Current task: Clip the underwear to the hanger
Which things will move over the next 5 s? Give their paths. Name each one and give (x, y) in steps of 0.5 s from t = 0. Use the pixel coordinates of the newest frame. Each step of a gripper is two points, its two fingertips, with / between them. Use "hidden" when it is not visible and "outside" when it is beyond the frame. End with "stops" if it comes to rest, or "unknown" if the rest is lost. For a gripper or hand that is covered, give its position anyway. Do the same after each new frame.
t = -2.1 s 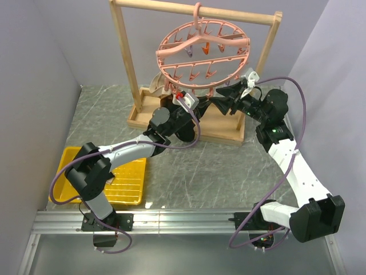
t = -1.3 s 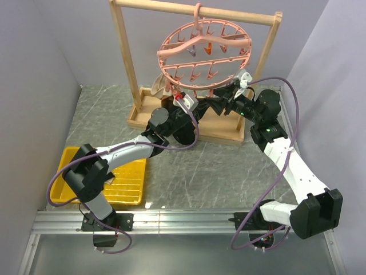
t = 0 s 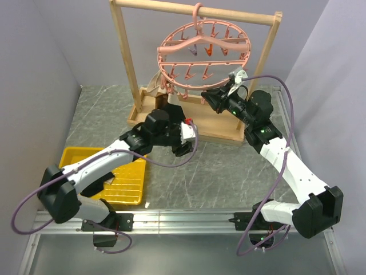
black underwear with beige trim: (173, 117) (169, 115) (166, 112) (164, 110) (161, 110) (159, 113) (157, 114) (155, 112) (156, 110) (162, 110) (164, 110)
robot's left gripper: (194, 137)/(196, 150) (190, 146)/(189, 157) (197, 136)/(194, 147) (188, 117)/(187, 128) (182, 118)/(181, 129) (166, 133)/(166, 133) (156, 128)/(156, 128) (149, 117)/(149, 117) (151, 112)/(153, 114) (149, 105)/(159, 111) (149, 106)/(159, 110)
robot's right gripper: (202, 92)/(204, 91) (198, 92)/(200, 91) (194, 93)/(196, 91) stops

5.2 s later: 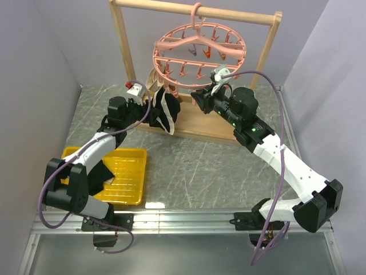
black underwear with beige trim: (165, 110) (167, 111) (167, 111) (169, 114) (173, 117) (176, 119) (179, 118) (179, 118) (179, 118) (181, 117) (180, 115)
robot's left gripper: (151, 108)/(161, 111) (155, 121)/(164, 123) (163, 125)/(164, 125) (174, 111)/(174, 111) (175, 107)/(175, 107) (177, 105)/(177, 105) (181, 102)/(181, 102) (182, 101)/(182, 101) (183, 100)/(183, 100) (184, 97)/(184, 97) (183, 94)/(183, 94)

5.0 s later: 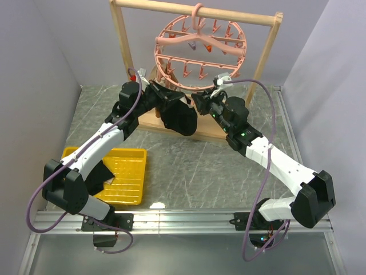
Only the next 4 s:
black underwear with beige trim: (180, 115) (180, 115) (182, 114) (183, 113) (184, 111) (186, 111) (188, 111) (190, 108) (193, 111)
robot's left gripper: (183, 94)/(183, 94) (184, 94)/(184, 94) (186, 90)/(186, 90) (187, 91)/(187, 91) (187, 92)/(187, 92) (184, 110)/(187, 104) (173, 125)/(184, 117) (147, 123)/(162, 120) (118, 119)/(134, 116)
robot's right gripper: (193, 95)/(195, 94) (191, 95)/(194, 94) (193, 94)/(196, 93) (191, 94)/(197, 93) (189, 102)/(199, 99) (195, 103)/(209, 100) (198, 105)/(217, 99) (208, 115)/(228, 106) (238, 132)/(259, 129)

